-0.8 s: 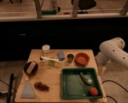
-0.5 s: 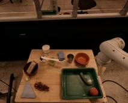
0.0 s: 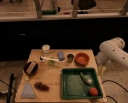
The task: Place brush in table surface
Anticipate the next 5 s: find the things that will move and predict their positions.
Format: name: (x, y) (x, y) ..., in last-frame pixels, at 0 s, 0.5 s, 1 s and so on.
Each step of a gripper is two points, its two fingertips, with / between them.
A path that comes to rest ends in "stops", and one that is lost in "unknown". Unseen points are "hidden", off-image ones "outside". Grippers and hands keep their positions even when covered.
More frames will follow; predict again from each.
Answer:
robot's right gripper: (98, 74)/(94, 58) (98, 74)/(94, 58) (96, 75)/(94, 61) (94, 78)/(92, 64) (92, 82)/(90, 67) (91, 85)/(89, 70) (90, 86)/(88, 72) (87, 84)/(85, 69) (83, 80)/(80, 66) (77, 76)/(73, 62) (71, 71)/(68, 58)

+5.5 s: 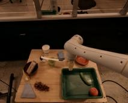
robot's right gripper: (69, 69)/(66, 56) (68, 67)/(66, 54) (68, 65)/(66, 52) (68, 63)/(66, 50) (67, 61)/(65, 49) (67, 59)/(65, 47) (63, 59)/(62, 48) (58, 60)/(57, 49) (54, 61)/(53, 51) (52, 63)/(51, 52) (51, 64)/(51, 54)

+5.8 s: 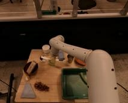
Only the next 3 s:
white dish brush: (51, 59) (51, 59) (51, 60) (50, 60) (50, 59) (50, 57) (50, 57)
robot's right gripper: (51, 63)/(51, 56) (51, 63)/(51, 56) (51, 61)/(51, 58) (51, 60)/(51, 60) (51, 59)/(51, 58) (52, 57)/(52, 57) (52, 57)/(52, 56)

